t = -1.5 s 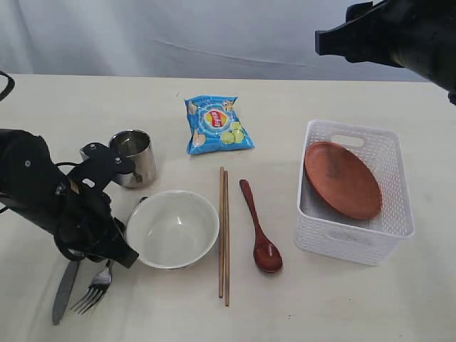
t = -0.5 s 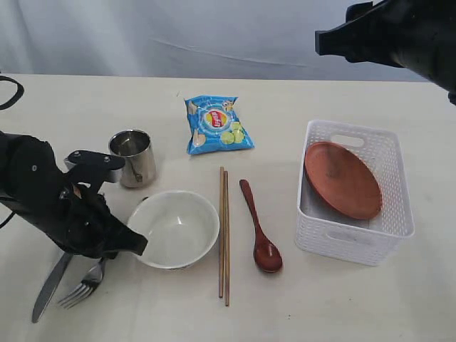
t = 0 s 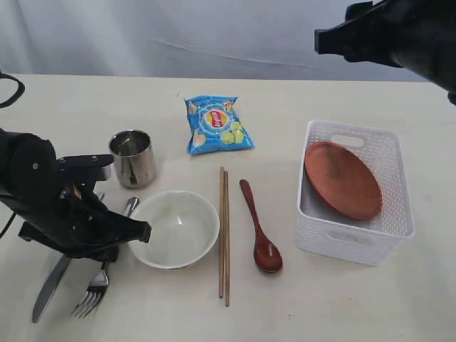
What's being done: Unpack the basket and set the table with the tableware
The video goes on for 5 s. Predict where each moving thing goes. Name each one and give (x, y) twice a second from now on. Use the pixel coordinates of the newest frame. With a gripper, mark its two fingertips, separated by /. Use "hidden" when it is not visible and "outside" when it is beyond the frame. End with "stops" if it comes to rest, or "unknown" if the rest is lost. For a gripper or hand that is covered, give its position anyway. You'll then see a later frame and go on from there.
white plastic basket: (353, 192) (353, 192) (353, 192) (353, 192) (353, 192) (353, 192) (353, 192) (351, 191) (345, 194) (342, 193) (345, 189)
robot's left gripper: (129, 201)/(132, 201) (121, 203)/(141, 201) (88, 172)/(117, 176) (96, 22)/(97, 22) (38, 31)/(38, 31) (11, 21)/(11, 21) stops
robot's right gripper: outside outside outside (390, 1)/outside outside (318, 59)/(342, 48) (314, 110)/(342, 85) (302, 140)/(327, 117) (298, 149)/(323, 127) (302, 143)/(327, 124) (317, 138)/(328, 130)

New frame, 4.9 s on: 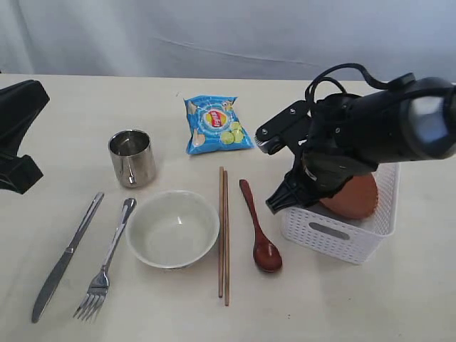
white plastic basket: (343, 190) (351, 189) (358, 188) (362, 188) (363, 188) (367, 189) stops
brown wooden plate: (341, 185) (315, 141) (290, 96) (254, 120) (262, 151) (273, 159) (266, 154) (257, 148) stops
blue bag of chips: (217, 125) (217, 125) (217, 125) (217, 125) (217, 125) (217, 125) (208, 125) (200, 124) (196, 124) (193, 125) (192, 125)
robot's right gripper: (308, 141)/(329, 126) (332, 134)/(338, 130) (352, 87)/(359, 82) (244, 84)/(248, 77) (250, 116)/(252, 110) (266, 120)/(269, 115) (259, 124)/(261, 118) (244, 115)/(246, 110) (249, 117)/(251, 112) (243, 129)/(250, 113) (209, 85)/(236, 52)

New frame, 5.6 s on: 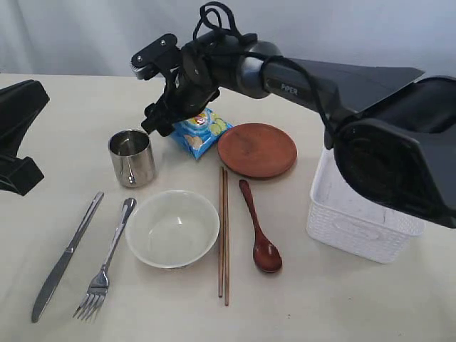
blue bag of chips: (192, 125) (192, 124) (191, 105) (241, 111) (254, 133) (250, 142) (248, 142) stops
robot's left gripper: (13, 23)/(13, 23) (13, 23)/(13, 23) (13, 23)/(13, 23) (13, 23)/(13, 23) (13, 23)/(13, 23) (13, 23)/(13, 23) (13, 23)/(13, 23) (13, 25)/(14, 25) (14, 25)/(14, 25) (14, 25)/(14, 25) (18, 32)/(19, 32)
robot's right gripper: (158, 74)/(192, 48) (174, 81)/(192, 67) (179, 51)/(179, 50) (236, 48)/(236, 48) (237, 78)/(238, 78) (229, 86)/(252, 66) (236, 53)/(236, 52) (245, 84)/(245, 84) (248, 77)/(248, 77) (280, 8)/(280, 8) (288, 75)/(288, 75)

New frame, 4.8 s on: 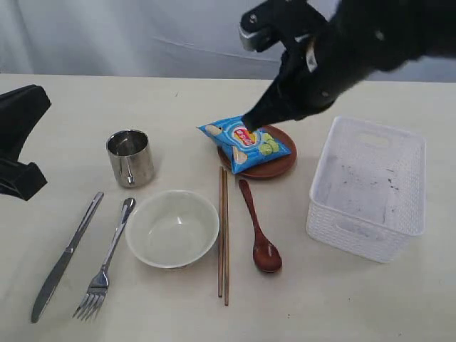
robot's right gripper: (287, 51)/(287, 51) (305, 73)/(305, 73) (280, 112)/(280, 112) (220, 119)/(220, 119) (215, 131)/(236, 126) (224, 144)/(242, 139) (225, 148)/(244, 143) (226, 150)/(244, 145) (231, 146)/(249, 141) (224, 135)/(243, 131) (224, 141)/(242, 137)

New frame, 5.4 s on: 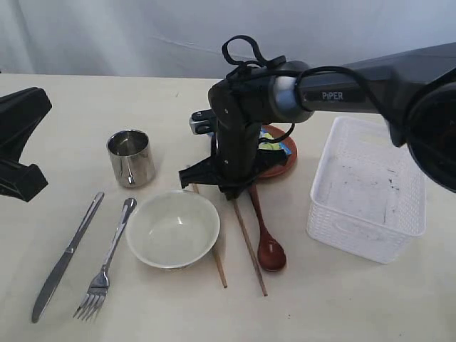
wooden chopstick: (244, 232) (228, 214) (166, 234) (151, 244) (158, 245) (163, 244) stops
robot's right gripper: (232, 143)/(235, 143) (229, 111)/(232, 110) (158, 124)/(162, 124) (161, 140)/(164, 141) (169, 141)/(173, 141) (170, 141)/(174, 141) (170, 140)/(174, 141) (157, 138)/(188, 141) (210, 82)/(243, 77) (252, 136)/(263, 133) (239, 155)/(239, 155)

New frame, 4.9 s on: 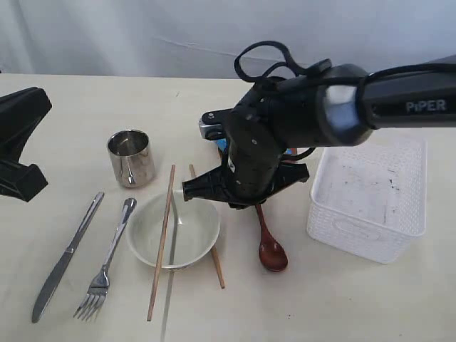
wooden chopstick: (161, 242) (157, 242) (142, 242) (142, 242) (142, 242) (142, 241) (139, 239) stops
wooden chopstick: (207, 227) (207, 227) (207, 227) (207, 227) (207, 227) (207, 227) (207, 227) (207, 227) (208, 226) (212, 217) (218, 190)
white bowl: (172, 229) (169, 230) (158, 231) (157, 231) (157, 231) (156, 230) (154, 227) stops
robot's right gripper: (241, 150)/(241, 150) (222, 165)/(222, 165) (212, 167)/(212, 167) (232, 184)/(232, 184) (209, 199)/(232, 188) (207, 212)/(228, 202) (206, 210)/(227, 200) (206, 212)/(227, 202) (216, 206)/(221, 204) (219, 202)/(222, 201) (222, 172)/(226, 171)

